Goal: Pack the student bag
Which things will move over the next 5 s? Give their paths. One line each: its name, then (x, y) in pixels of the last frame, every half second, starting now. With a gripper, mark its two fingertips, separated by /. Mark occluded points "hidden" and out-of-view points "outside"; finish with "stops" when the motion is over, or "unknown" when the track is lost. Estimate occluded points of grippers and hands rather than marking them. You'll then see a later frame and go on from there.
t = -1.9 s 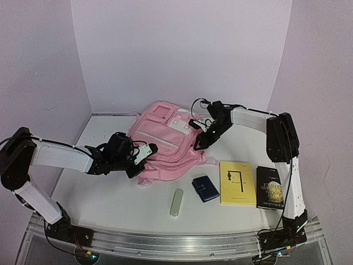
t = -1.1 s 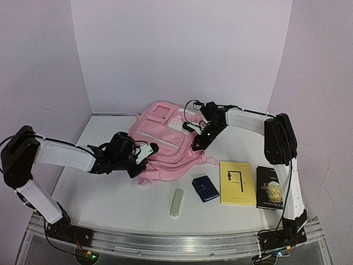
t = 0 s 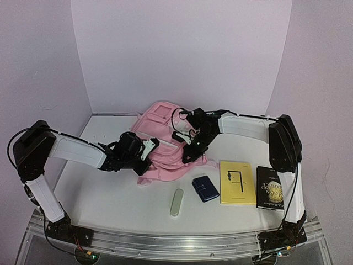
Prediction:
robot's left gripper: (149, 162)/(149, 162) (146, 159)/(146, 159) (146, 148)/(152, 151) (162, 146)/(170, 148) (176, 161)/(181, 161) (174, 161)/(181, 161) (177, 158)/(183, 158) (175, 162)/(181, 161) (175, 162)/(179, 162) stops
robot's right gripper: (184, 162)/(184, 162) (175, 162)/(175, 162) (164, 163)/(170, 161) (190, 138)/(196, 138) (187, 152)/(191, 153) (184, 152)/(187, 153) (184, 154)/(187, 155) (183, 155)/(186, 156) (182, 156)/(184, 157) (181, 154)/(186, 157) (179, 150)/(185, 154)

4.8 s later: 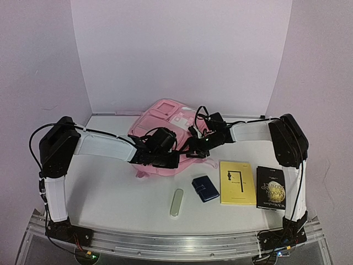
robot's left gripper: (176, 162)/(177, 162) (178, 161)/(178, 161) (169, 160)/(170, 160) (153, 162)/(154, 162) (161, 162)/(162, 162) (166, 158)/(166, 158) (166, 158)/(166, 158) (164, 157)/(164, 157) (151, 155)/(152, 155) (136, 149)/(136, 148) (144, 149)/(145, 149)
robot's right gripper: (180, 152)/(187, 156) (181, 150)/(183, 151) (181, 150)/(181, 150) (186, 150)/(186, 151) (191, 136)/(199, 139) (185, 145)/(189, 140) (179, 156)/(180, 149) (180, 154)/(180, 154) (181, 152)/(181, 152) (188, 142)/(188, 142) (174, 145)/(176, 134)

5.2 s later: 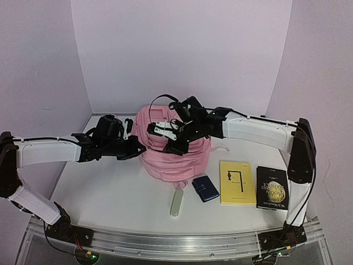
black hardcover book: (272, 188) (272, 188) (272, 188) (272, 188) (272, 188) (272, 188) (272, 188) (272, 188) (272, 188) (265, 184) (245, 173)
yellow book: (237, 183) (237, 183) (237, 183) (237, 183) (237, 183) (237, 183) (237, 183) (237, 183) (237, 183) (231, 182) (213, 179)
navy blue wallet: (206, 189) (206, 189) (206, 189) (206, 189) (206, 189) (206, 189) (206, 189) (206, 189) (206, 189) (201, 188) (185, 185)
robot's left gripper: (145, 149)/(145, 149) (143, 149)/(144, 149) (136, 144)/(136, 144) (132, 131)/(132, 131) (131, 123)/(132, 122) (109, 127)/(124, 117) (129, 131)/(145, 127) (132, 132)/(148, 129) (130, 133)/(147, 130) (131, 133)/(147, 130) (148, 138)/(164, 136)
robot's right gripper: (165, 151)/(167, 137) (167, 150)/(167, 150) (169, 150)/(169, 150) (167, 147)/(167, 147) (158, 142)/(159, 142) (151, 154)/(159, 142) (220, 127)/(233, 122) (266, 179)/(277, 169) (286, 212)/(294, 199) (277, 204)/(285, 195) (253, 193)/(260, 185)

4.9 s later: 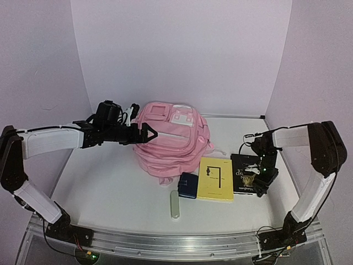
pink backpack: (171, 139) (166, 136) (166, 136) (165, 135) (163, 134) (161, 133) (159, 132) stops
black hardcover book: (247, 174) (238, 171) (238, 171) (238, 170) (234, 168) (230, 166) (224, 162) (214, 157) (208, 155) (213, 156) (219, 156)
yellow book: (216, 179) (206, 178) (206, 178) (205, 178) (200, 178) (197, 178) (192, 178) stops
navy blue wallet: (188, 185) (178, 184) (178, 184) (178, 184) (173, 183) (169, 183) (164, 183) (160, 183) stops
robot's left gripper: (141, 137)/(157, 135) (175, 141)/(191, 139) (203, 160)/(218, 157) (216, 171)/(226, 168) (221, 171)/(227, 168) (226, 168)/(230, 165) (222, 165)/(230, 158) (205, 161)/(214, 152) (192, 164)/(202, 154) (200, 157)/(211, 151) (191, 157)/(207, 152)
robot's right gripper: (259, 196)/(266, 186) (246, 186)/(256, 180) (246, 171)/(258, 174) (244, 173)/(253, 177) (244, 167)/(252, 171) (243, 160)/(247, 165) (238, 157)/(241, 162) (218, 146)/(221, 150) (207, 151)/(211, 156) (212, 152)/(220, 157) (224, 155)/(226, 156)

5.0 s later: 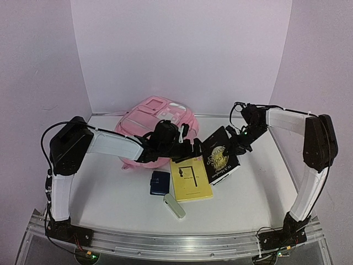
black hardcover book: (220, 156) (229, 121) (227, 107) (217, 106) (213, 112) (219, 138) (221, 147) (223, 115) (227, 87) (221, 82) (217, 84)
robot's left gripper: (191, 156)/(207, 150) (179, 131)/(195, 126) (162, 128)/(177, 121) (162, 124)/(172, 115) (167, 127)/(173, 120) (163, 133)/(174, 150) (179, 150)/(185, 172) (162, 124)/(173, 131) (186, 131)/(190, 124) (202, 117)/(200, 106) (206, 110)/(204, 104)
robot's right gripper: (225, 154)/(226, 155) (236, 123)/(237, 123) (243, 112)/(244, 109) (226, 104)/(226, 102) (222, 111)/(222, 108) (238, 137)/(238, 134) (238, 156)/(238, 153) (230, 125)/(231, 123) (232, 90)/(234, 91) (225, 86)/(226, 88) (221, 85)/(223, 88)

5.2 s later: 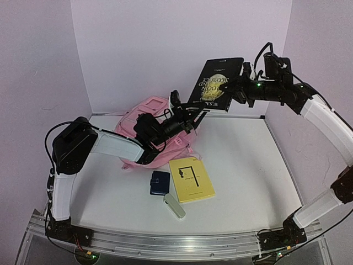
black hardcover book: (216, 85) (217, 86) (208, 107) (196, 135) (198, 140) (201, 146) (199, 140) (194, 135) (164, 131) (145, 131) (124, 130)
robot's left gripper: (206, 109)/(204, 104) (206, 108)/(205, 104) (207, 111)/(206, 108) (184, 143)/(184, 141) (176, 142)/(177, 141) (172, 149)/(172, 149) (171, 144)/(171, 143) (174, 134)/(174, 132) (149, 130)/(150, 128) (104, 128)/(106, 126) (99, 131)/(101, 129)
robot's right gripper: (220, 88)/(222, 90) (222, 90)/(223, 92) (222, 88)/(231, 103) (245, 102)/(259, 108) (238, 126)/(247, 127) (228, 136)/(230, 136) (222, 137)/(222, 137) (215, 132)/(215, 133) (203, 116)/(210, 117) (162, 135)/(172, 124) (171, 125)/(183, 120)

